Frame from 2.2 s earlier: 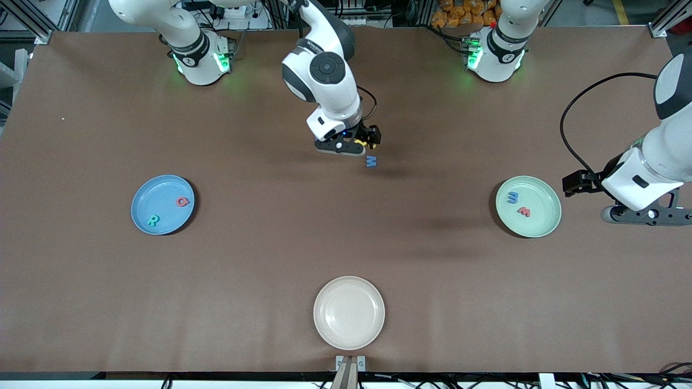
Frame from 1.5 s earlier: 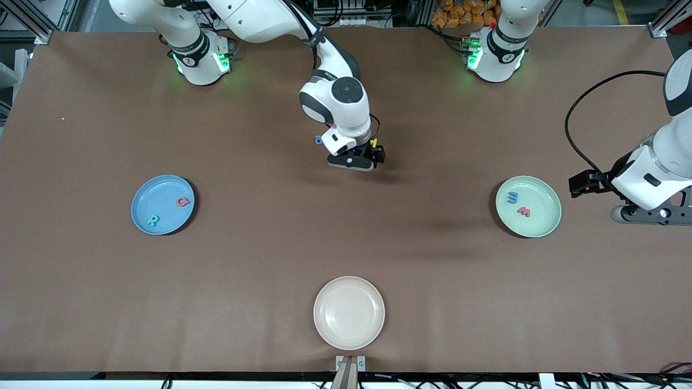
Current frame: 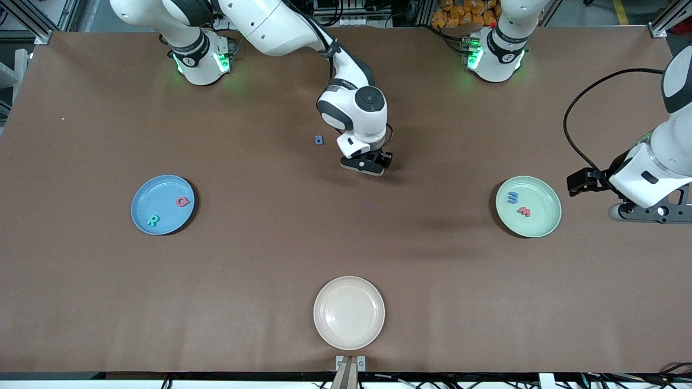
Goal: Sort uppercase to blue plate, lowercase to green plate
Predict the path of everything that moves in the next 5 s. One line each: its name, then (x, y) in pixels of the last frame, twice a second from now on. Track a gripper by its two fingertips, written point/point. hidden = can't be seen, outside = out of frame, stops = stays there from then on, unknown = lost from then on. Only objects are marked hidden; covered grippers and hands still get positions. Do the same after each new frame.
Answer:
robot's left gripper: (573, 193)/(618, 194) (574, 193)/(619, 194) (577, 193)/(622, 194) (577, 193)/(622, 194) (579, 194)/(624, 194) (574, 195)/(619, 196) (569, 196)/(613, 197) (548, 192)/(590, 194) (538, 190)/(580, 193) (479, 175)/(519, 176) (401, 150)/(440, 146)
robot's right gripper: (359, 165)/(378, 169) (361, 166)/(377, 170) (363, 163)/(378, 167) (364, 163)/(375, 166) (365, 163)/(375, 166) (357, 172)/(367, 174) (338, 187)/(349, 189) (312, 208)/(324, 208) (274, 226)/(285, 224) (233, 231)/(245, 228) (187, 226)/(198, 223)

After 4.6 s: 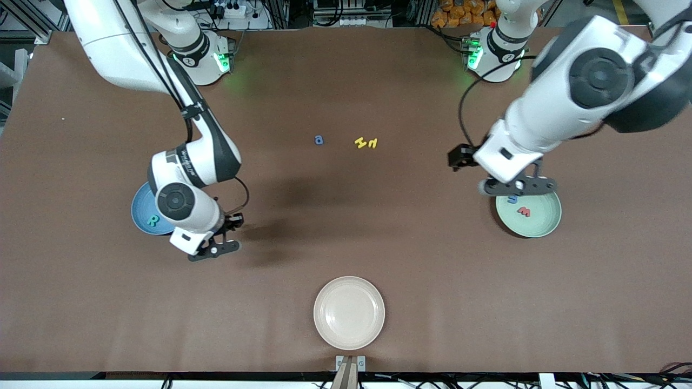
robot's left gripper: (457, 168)/(496, 168) (375, 141)/(412, 136) (334, 129)/(367, 124) (322, 134)/(355, 130) (318, 140)/(350, 139) (316, 138)/(347, 140) (315, 133)/(344, 136) (314, 134)/(341, 134) (311, 138)/(336, 135) (310, 141)/(332, 137) (310, 140)/(329, 137)
robot's right gripper: (220, 231)/(232, 228) (173, 223)/(185, 219) (156, 208)/(167, 203) (158, 201)/(168, 196) (159, 199)/(171, 193) (154, 200)/(175, 190) (154, 203)/(176, 194) (176, 204)/(199, 197) (183, 206)/(206, 201) stops

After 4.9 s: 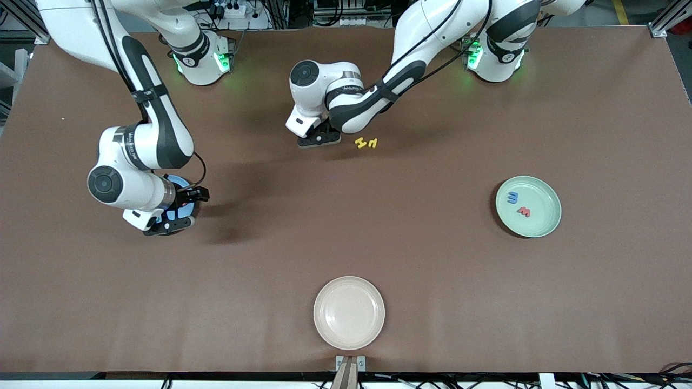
robot's left gripper: (311, 140)/(330, 137) (310, 141)/(328, 138) (311, 141)/(325, 139) (313, 140)/(320, 139) (311, 158)/(319, 157) (342, 188)/(351, 187) (413, 221)/(424, 220) (482, 234)/(493, 234) (521, 229)/(532, 230) (535, 221)/(544, 222) (528, 211)/(537, 211)
robot's right gripper: (182, 204)/(205, 198) (188, 200)/(212, 195) (207, 187)/(232, 184) (209, 185)/(235, 182) (211, 183)/(236, 181) (231, 174)/(257, 174) (259, 161)/(285, 164) (290, 147)/(314, 156) (323, 137)/(344, 150) (341, 134)/(358, 149) (346, 136)/(361, 152)

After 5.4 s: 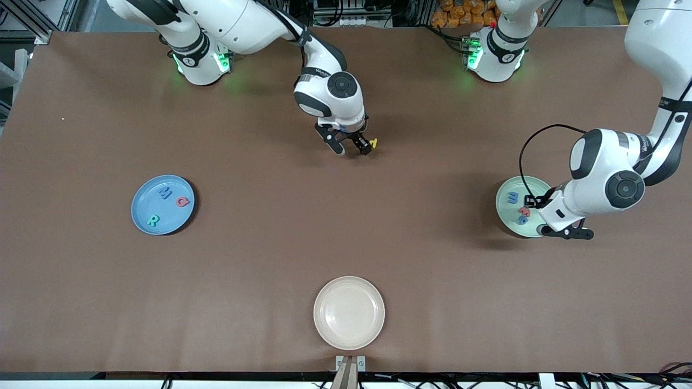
robot's left gripper: (529, 206)/(542, 207) (514, 200)/(547, 204) (497, 185)/(532, 188) (506, 177)/(545, 181) (510, 166)/(551, 170) (469, 144)/(510, 153) (438, 137)/(476, 149) (411, 134)/(445, 148) (404, 141)/(434, 155) (396, 137)/(425, 148) (385, 132)/(414, 143)
robot's right gripper: (348, 136)/(362, 152) (351, 137)/(363, 150) (357, 141)/(362, 148) (356, 142)/(362, 149) (344, 153)/(351, 159) (320, 163)/(328, 169) (278, 178)/(287, 182) (226, 197)/(236, 199) (174, 209)/(185, 209) (136, 208)/(147, 206) (131, 197)/(142, 195)

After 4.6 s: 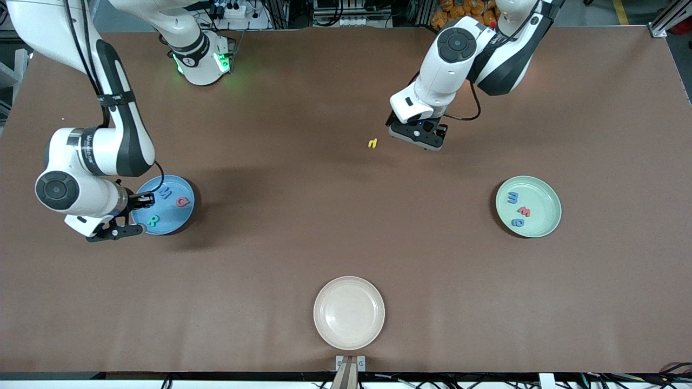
robot's left gripper: (394, 136)/(424, 147) (384, 132)/(413, 143) (386, 140)/(416, 151) (389, 144)/(418, 156) (385, 143)/(413, 155) (373, 135)/(399, 147) (360, 132)/(386, 141) (362, 137)/(386, 143) (360, 135)/(383, 140) (361, 140)/(382, 145) (362, 141)/(379, 145)
robot's right gripper: (135, 206)/(146, 204) (131, 196)/(142, 195) (141, 197)/(151, 196) (138, 199)/(151, 197) (130, 201)/(156, 196) (119, 203)/(149, 198) (104, 205)/(138, 199) (79, 202)/(119, 194) (55, 193)/(98, 185) (35, 179)/(83, 173) (38, 167)/(85, 164)

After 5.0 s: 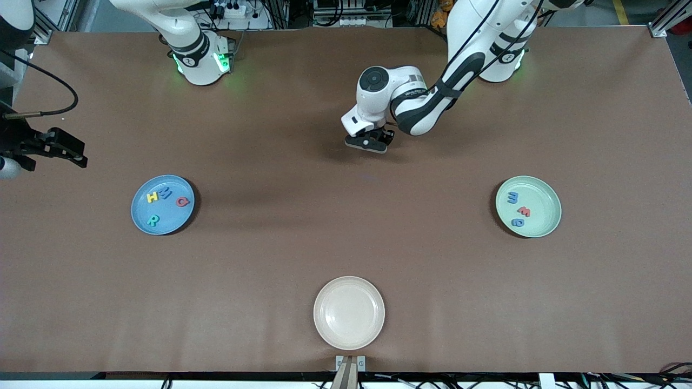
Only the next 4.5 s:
robot's left gripper: (362, 142)/(379, 145) (366, 144)/(373, 145) (381, 168)/(389, 169) (432, 196)/(440, 197) (514, 211)/(523, 214) (538, 203)/(547, 205) (542, 208)/(566, 214) (583, 216)/(624, 224) (603, 192)/(652, 201) (600, 177)/(646, 183)
robot's right gripper: (38, 167)/(85, 164) (42, 166)/(87, 165) (40, 166)/(84, 165) (41, 166)/(85, 165) (39, 165)/(83, 165) (45, 165)/(88, 164) (44, 166)/(87, 165) (49, 165)/(91, 165) stops

